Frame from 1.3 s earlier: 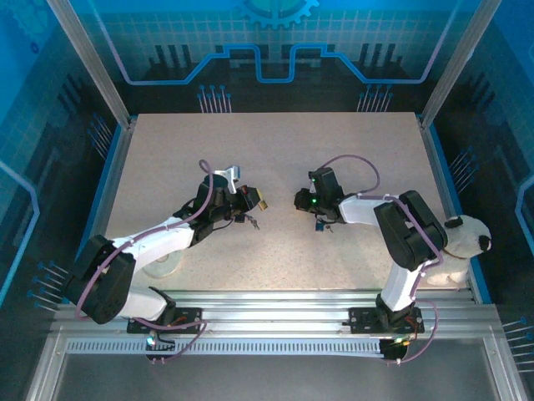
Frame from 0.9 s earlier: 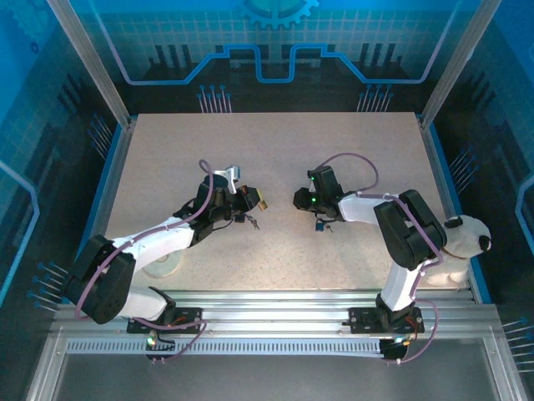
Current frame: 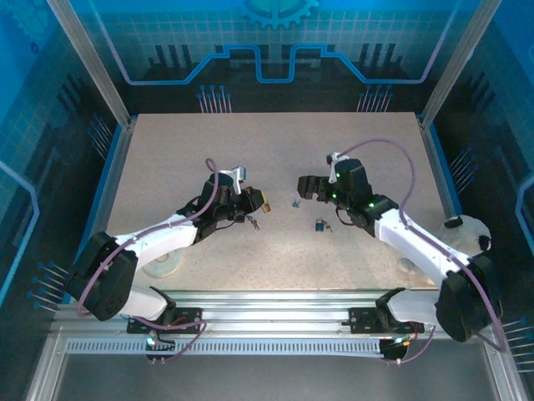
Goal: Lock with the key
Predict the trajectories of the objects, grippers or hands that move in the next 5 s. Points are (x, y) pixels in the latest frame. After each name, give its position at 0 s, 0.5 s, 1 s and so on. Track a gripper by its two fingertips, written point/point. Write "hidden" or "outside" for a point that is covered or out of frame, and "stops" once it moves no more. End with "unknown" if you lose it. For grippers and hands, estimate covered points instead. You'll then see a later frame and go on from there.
brass padlock: (265, 206) (268, 208) (274, 207) (283, 206) (288, 206) stops
robot's left gripper: (264, 196)/(264, 196) (266, 197)/(266, 197) (274, 196)/(274, 196) (284, 197)/(284, 197) (289, 198)/(289, 198) (289, 200)/(289, 200) (288, 198)/(288, 198) (288, 198)/(289, 198) (284, 199)/(287, 199) (275, 191)/(290, 191) (252, 165)/(281, 165)
robot's right gripper: (303, 181)/(331, 181) (323, 198)/(354, 198) (325, 195)/(356, 195) (323, 198)/(354, 196) (322, 198)/(353, 196) stops

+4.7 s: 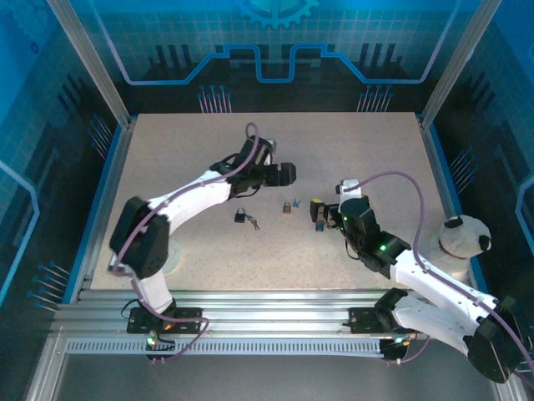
robot's left gripper: (266, 175)/(291, 174) (231, 168)/(261, 170) (190, 177)/(224, 178) (176, 191)/(209, 191) (171, 192)/(203, 188) (172, 192)/(203, 188) (164, 193)/(193, 186) (175, 185)/(203, 185) stops
robot's right gripper: (318, 200)/(349, 196) (324, 196)/(355, 191) (339, 197)/(371, 191) (346, 196)/(376, 192) (347, 190)/(377, 186) (343, 187)/(372, 182) stops

